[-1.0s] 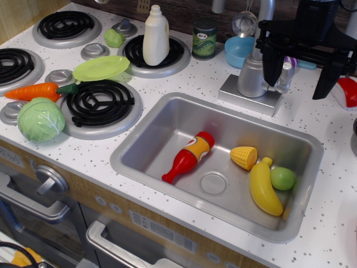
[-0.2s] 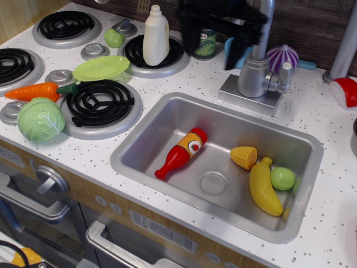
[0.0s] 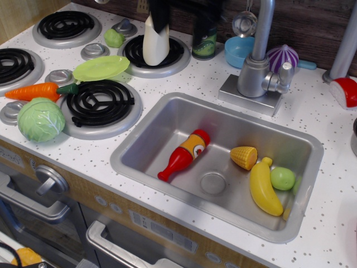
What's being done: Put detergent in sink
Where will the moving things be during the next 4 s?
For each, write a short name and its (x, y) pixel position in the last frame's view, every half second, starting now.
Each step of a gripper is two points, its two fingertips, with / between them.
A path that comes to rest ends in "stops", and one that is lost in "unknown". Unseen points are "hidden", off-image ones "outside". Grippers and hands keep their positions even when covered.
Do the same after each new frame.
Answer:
white detergent bottle: (156, 38) (156, 38) (156, 38) (156, 38) (156, 41) (173, 41) (209, 114) (221, 164) (221, 185)
black robot gripper: (158, 32)/(196, 45) (141, 15)/(172, 27) (141, 22)/(168, 34) (145, 26)/(170, 36) (148, 30)/(167, 39) (166, 27)/(188, 35) (196, 101)/(226, 108) (207, 153)/(237, 157) (207, 176)/(237, 182)

